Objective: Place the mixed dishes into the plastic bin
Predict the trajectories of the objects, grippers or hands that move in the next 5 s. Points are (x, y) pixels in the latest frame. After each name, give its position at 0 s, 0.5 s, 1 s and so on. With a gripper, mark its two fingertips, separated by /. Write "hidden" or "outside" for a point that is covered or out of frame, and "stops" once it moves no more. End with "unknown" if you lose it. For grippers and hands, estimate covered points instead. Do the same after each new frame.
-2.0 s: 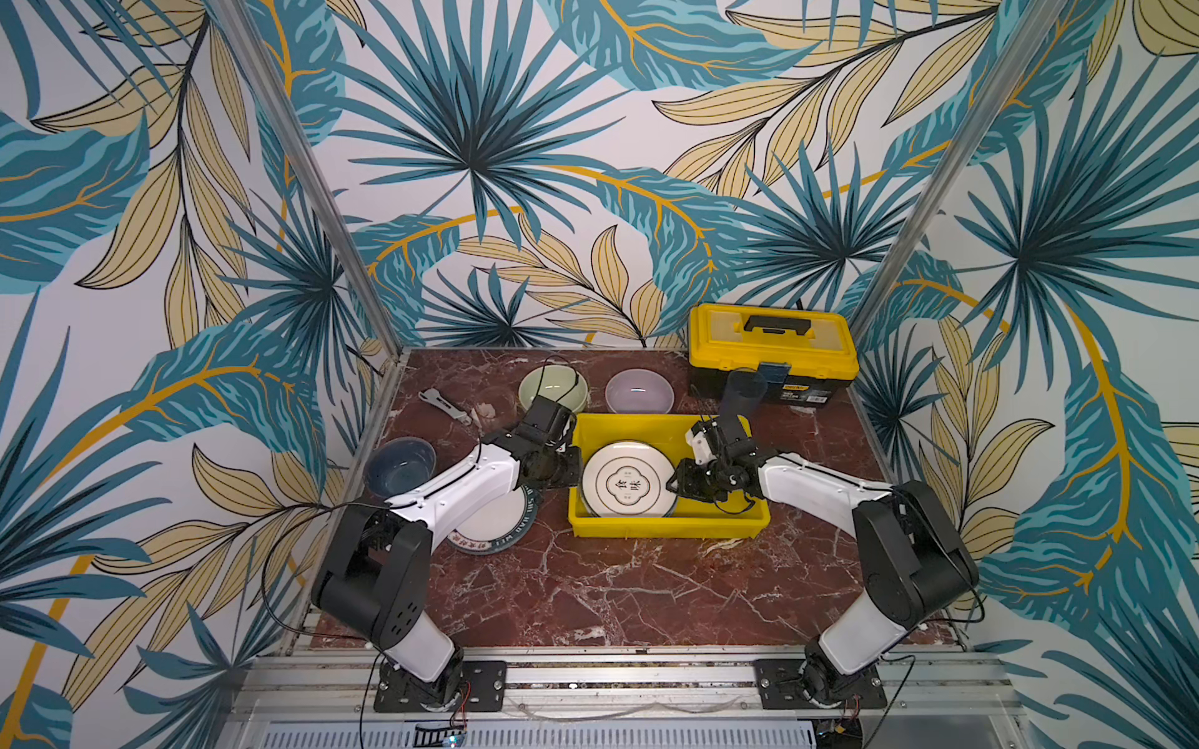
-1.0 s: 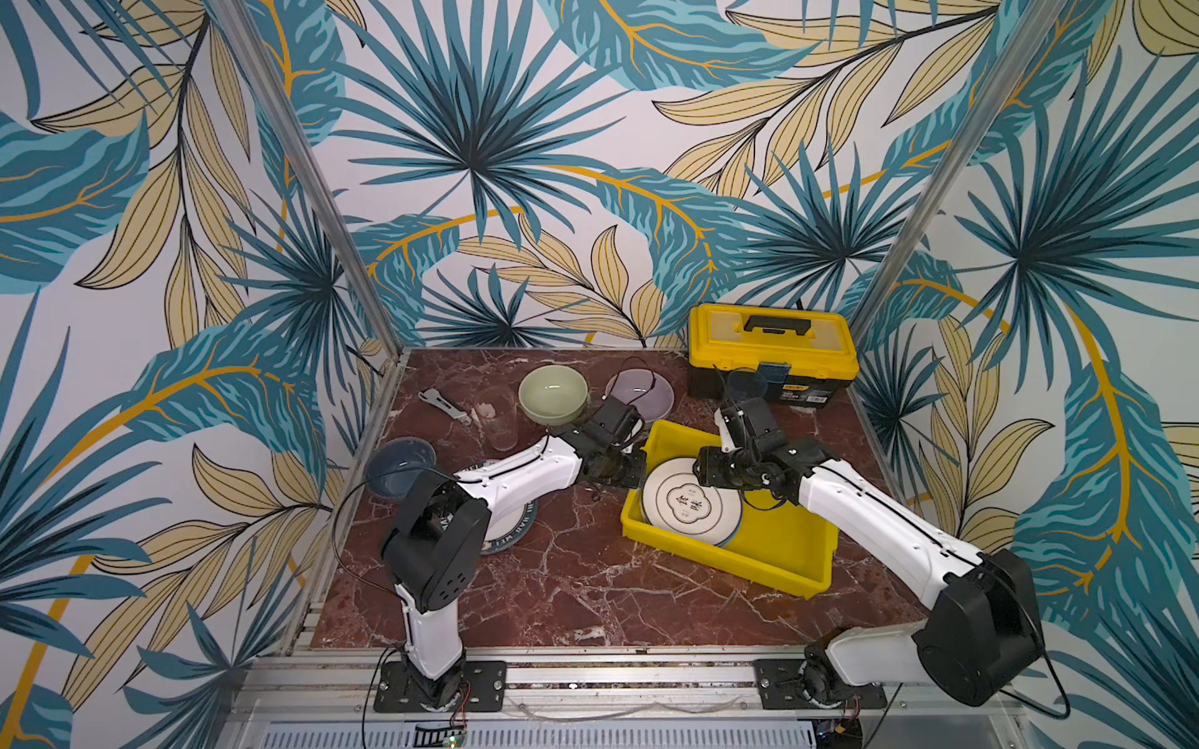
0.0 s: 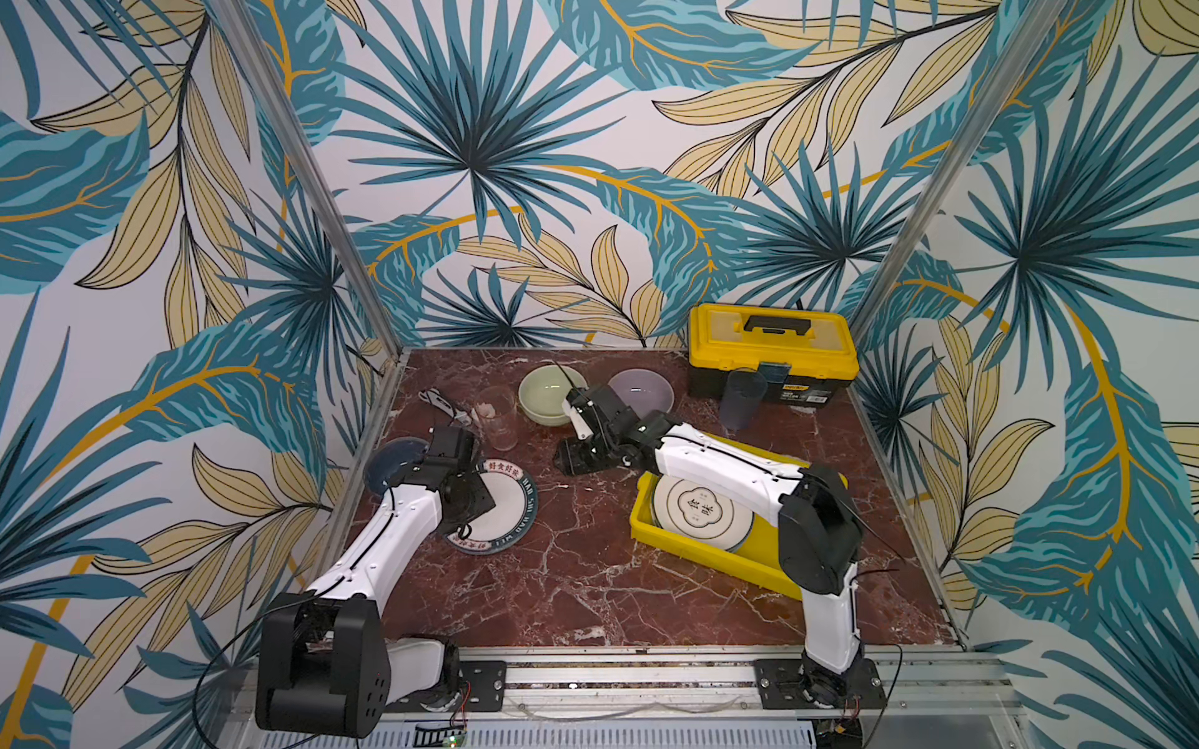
white plate with dark green rim: (487, 507) (488, 507) (494, 504) (519, 497) (534, 500) stops
robot's left gripper: (460, 518)/(484, 504) (434, 544)/(460, 523) (447, 529)/(466, 515) (487, 528)/(507, 518) (485, 535)/(509, 522) (476, 514)/(494, 505) (480, 508)/(493, 502) stops
robot's right gripper: (553, 463)/(573, 458) (519, 491)/(540, 485) (523, 497)/(545, 491) (558, 499)/(574, 495) (570, 496)/(585, 492) (571, 488)/(584, 486) stops

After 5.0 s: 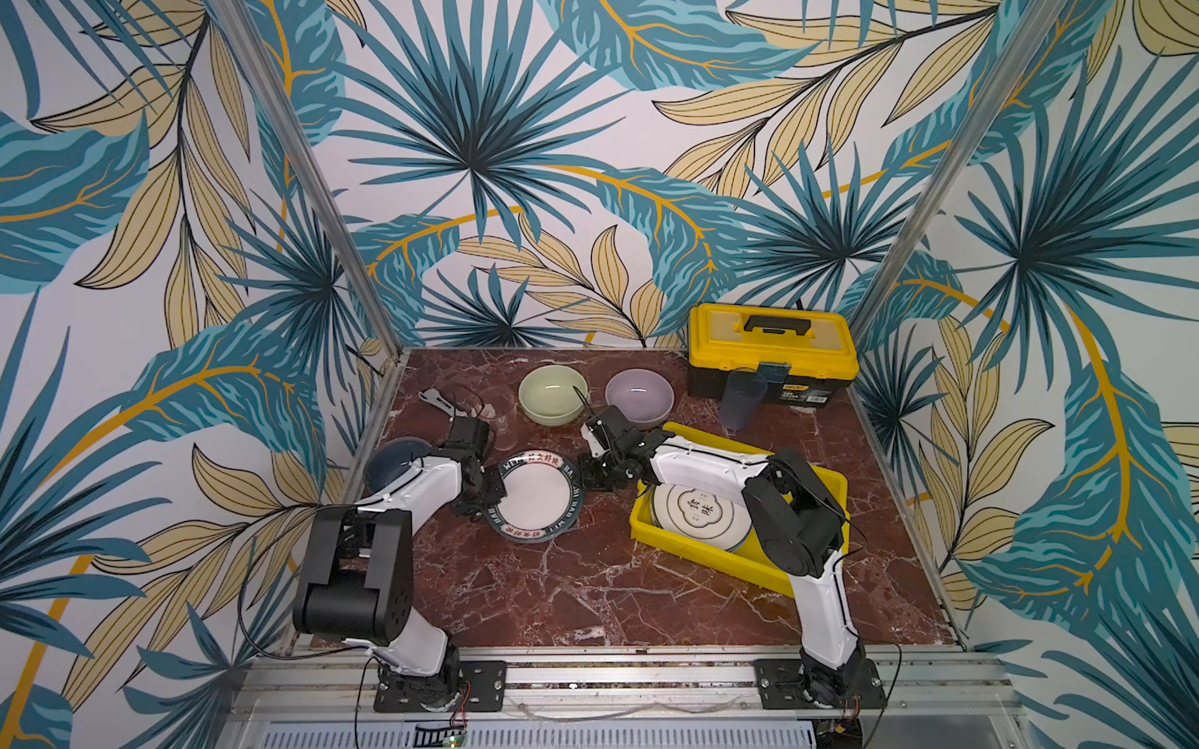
white plate with dark green rim: (532, 494) (532, 492) (534, 487) (538, 485) (544, 486) (559, 470) (637, 448) (710, 477) (706, 502) (695, 498) (687, 501)
robot's left gripper: (486, 503)/(495, 500) (486, 501)/(495, 498) (486, 501)/(495, 498) (499, 498)/(508, 495) (499, 506)/(516, 500) (493, 484)/(516, 475) (491, 474)/(521, 463) (493, 474)/(523, 463) (524, 474)/(550, 469) (622, 481)/(643, 483) (612, 494)/(628, 496)
robot's right gripper: (570, 482)/(580, 483) (569, 479)/(577, 480) (565, 470)/(573, 472) (557, 474)/(564, 476) (571, 483)/(574, 483) (589, 458)/(591, 458) (674, 445)/(677, 445) (746, 485)/(748, 486) (737, 508)/(739, 509) (724, 507)/(726, 509) (713, 509)/(714, 511)

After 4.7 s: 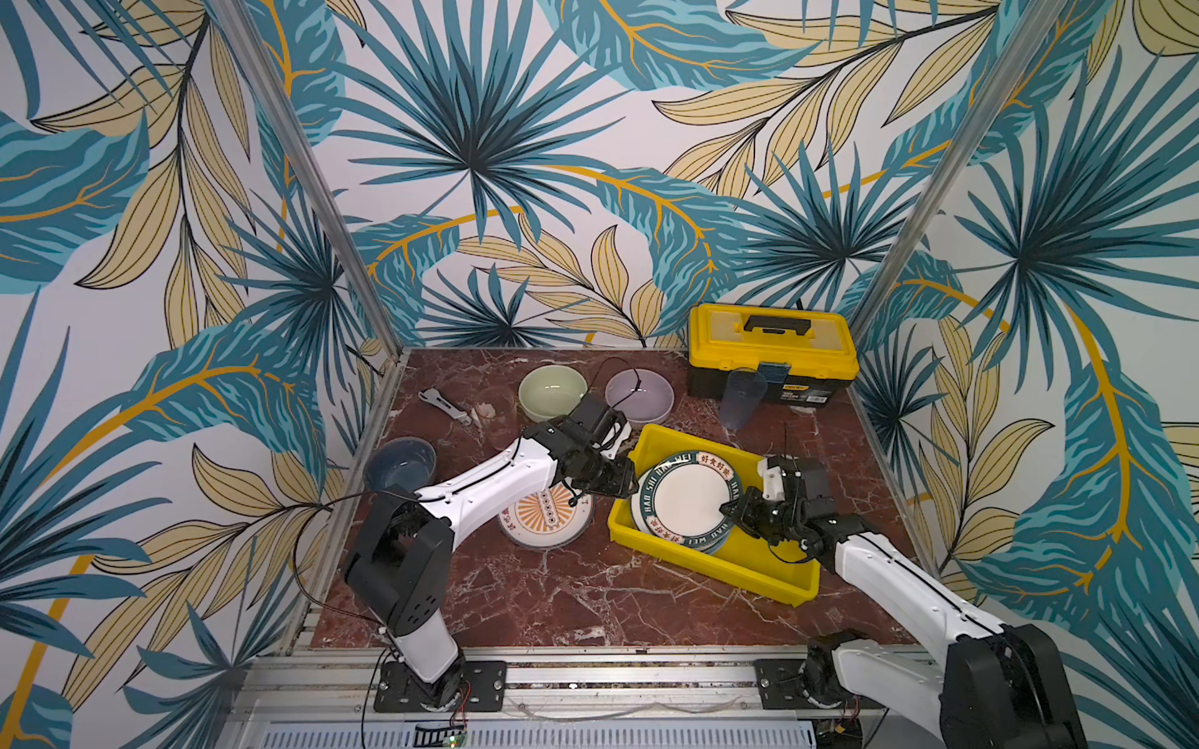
robot's left gripper: (618, 487)/(638, 490) (615, 500)/(629, 502) (624, 502)/(636, 503) (629, 499)/(640, 500) (630, 499)/(641, 499) (633, 498)/(643, 499) (636, 497)/(646, 497) (636, 496)/(647, 497) (630, 487)/(648, 487) (531, 479)/(553, 472) (494, 521)/(510, 514)
robot's right gripper: (722, 510)/(723, 511) (708, 515)/(713, 519) (714, 515)/(729, 525) (730, 517)/(752, 528) (740, 516)/(769, 527) (733, 523)/(765, 534) (711, 511)/(742, 521) (713, 508)/(745, 517) (720, 476)/(751, 483) (631, 443)/(655, 439) (580, 459)/(599, 455)

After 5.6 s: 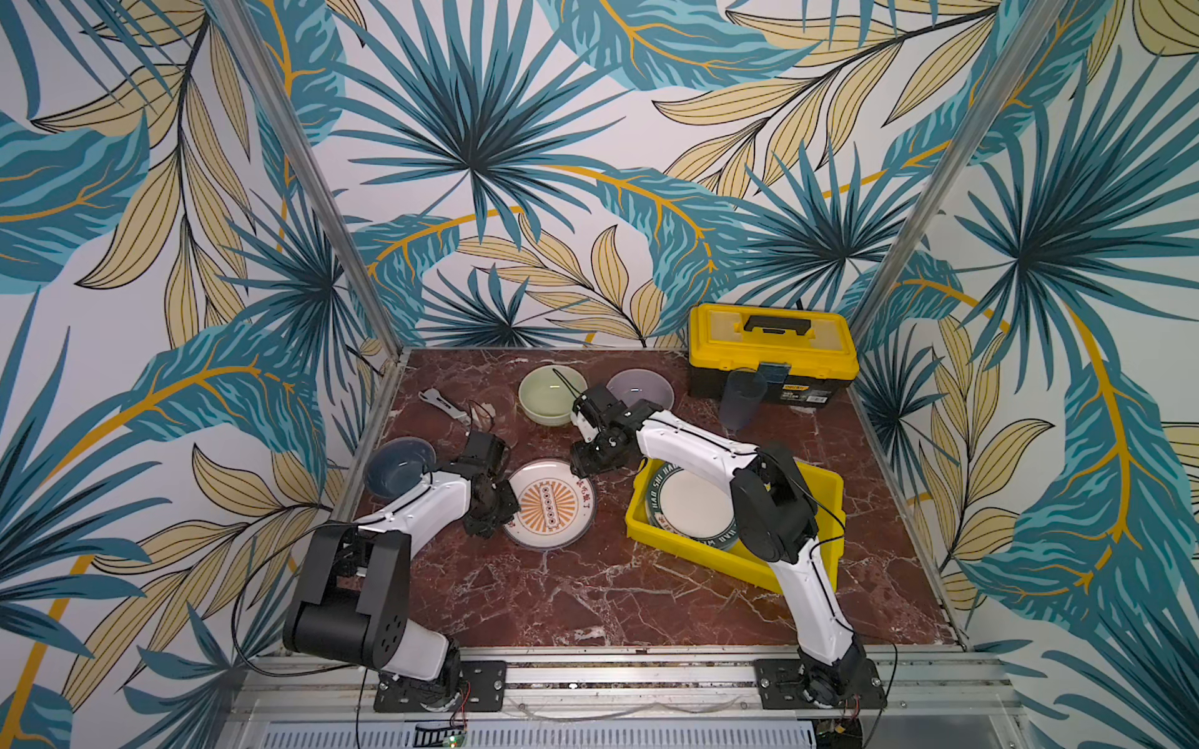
white plate with orange sunburst: (545, 504) (547, 497) (549, 491) (551, 489) (572, 474) (631, 453) (696, 478) (711, 491) (700, 493) stops
robot's left gripper: (499, 521)/(507, 518) (507, 512)/(512, 509) (508, 514)/(512, 512) (508, 514)/(513, 512) (494, 485)/(514, 476) (519, 462)/(551, 459) (606, 460)/(626, 464) (628, 477)/(647, 482) (631, 488)/(647, 492) (632, 498)/(645, 501) (634, 499)/(647, 501)
robot's right gripper: (572, 470)/(592, 465) (575, 477)/(592, 474) (568, 467)/(577, 467) (574, 471)/(576, 470) (594, 454)/(596, 454) (682, 438)/(684, 438) (744, 487)/(746, 488) (748, 497)/(750, 498) (735, 495)/(736, 497) (730, 497)/(731, 498) (734, 512)/(746, 519)

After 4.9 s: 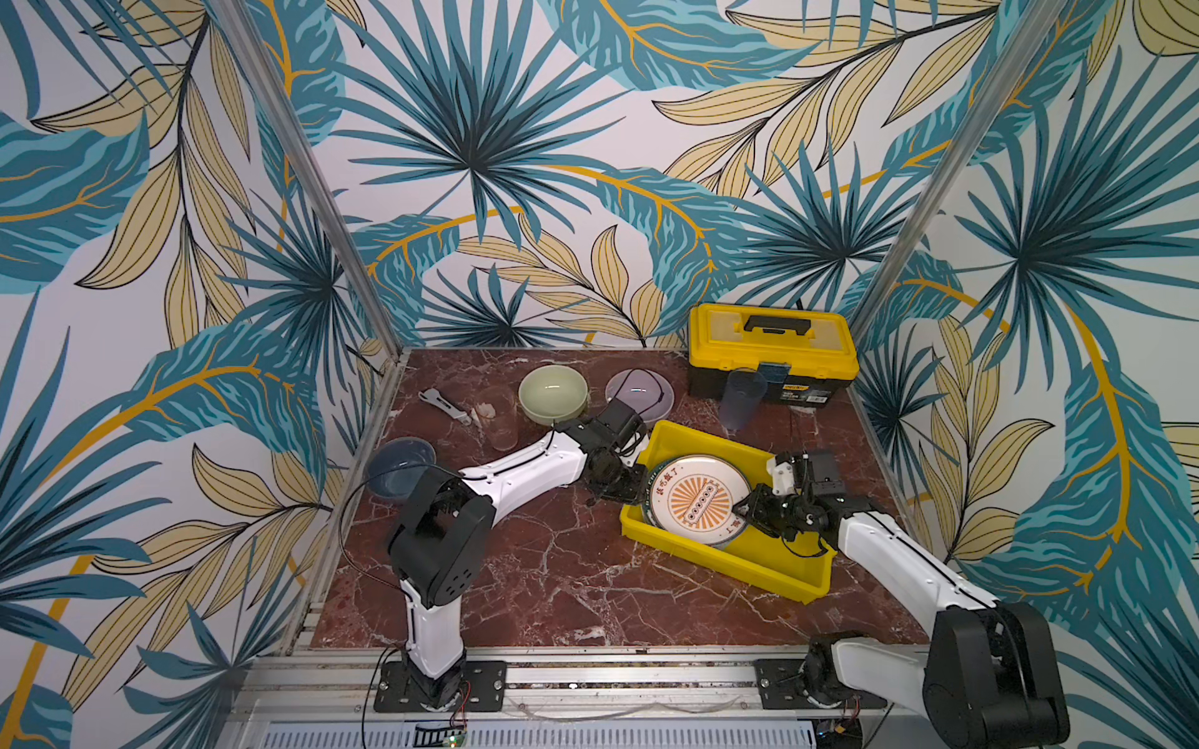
yellow plastic bin: (731, 507) (731, 507) (732, 507) (732, 507) (732, 507) (732, 507) (731, 508) (727, 508) (724, 509) (712, 504) (665, 498)
white plate with orange sunburst: (697, 500) (695, 500) (696, 501) (697, 502) (695, 500) (695, 500) (693, 500) (690, 500) (687, 500) (676, 498) (628, 502)
robot's left gripper: (634, 498)/(647, 501) (635, 499)/(647, 501) (636, 499)/(649, 501) (637, 499)/(649, 501) (637, 499)/(649, 501) (637, 499)/(649, 501) (634, 496)/(643, 497) (621, 496)/(628, 497) (617, 496)/(630, 497) (611, 497)/(617, 498) (565, 520)/(571, 520)
robot's right gripper: (733, 509)/(742, 515) (738, 507)/(760, 519) (736, 500)/(765, 511) (718, 500)/(747, 508) (712, 499)/(742, 507) (711, 494)/(745, 502) (715, 485)/(749, 492) (716, 479)/(751, 486) (724, 479)/(760, 486) (746, 480)/(782, 489) (722, 453)/(751, 460)

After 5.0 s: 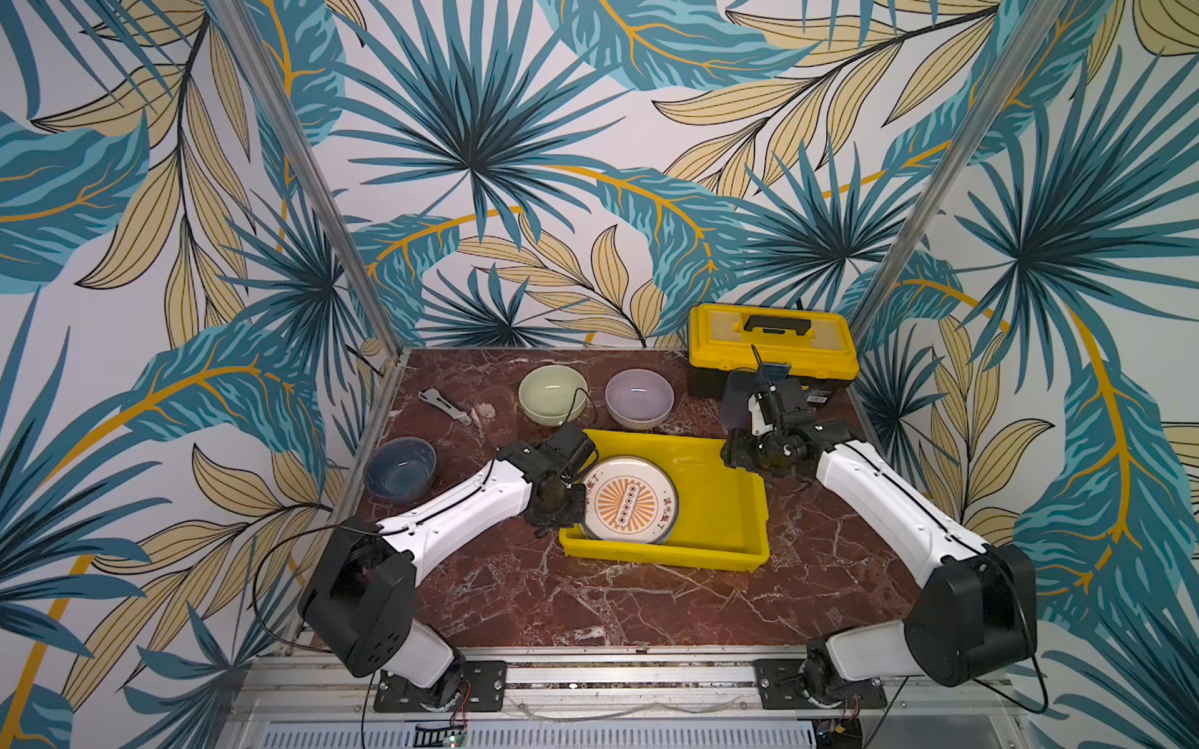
yellow plastic bin: (665, 498) (626, 500) stops
white plate with orange sunburst: (628, 502) (588, 506) stops
lavender bowl: (639, 397) (639, 397) (639, 397) (639, 397) (639, 397) (639, 397) (637, 395) (634, 390) (630, 381) (621, 401) (616, 414)
robot's left gripper: (565, 520)/(571, 520) (526, 534)/(531, 533) (512, 533)/(536, 529) (504, 490)/(543, 486) (504, 487)/(543, 484) (502, 485)/(542, 481) (509, 487)/(547, 483) (512, 486)/(550, 482) (512, 486)/(550, 482) (498, 482)/(537, 476) (476, 492)/(514, 482)
robot's right gripper: (722, 454)/(752, 460) (683, 412)/(705, 415) (663, 388)/(681, 391) (662, 397)/(677, 399) (662, 405)/(672, 406) (665, 405)/(668, 405) (664, 402)/(667, 403) (659, 396)/(662, 397) (657, 376)/(660, 377) (659, 383)/(662, 383) (638, 419)/(641, 418)

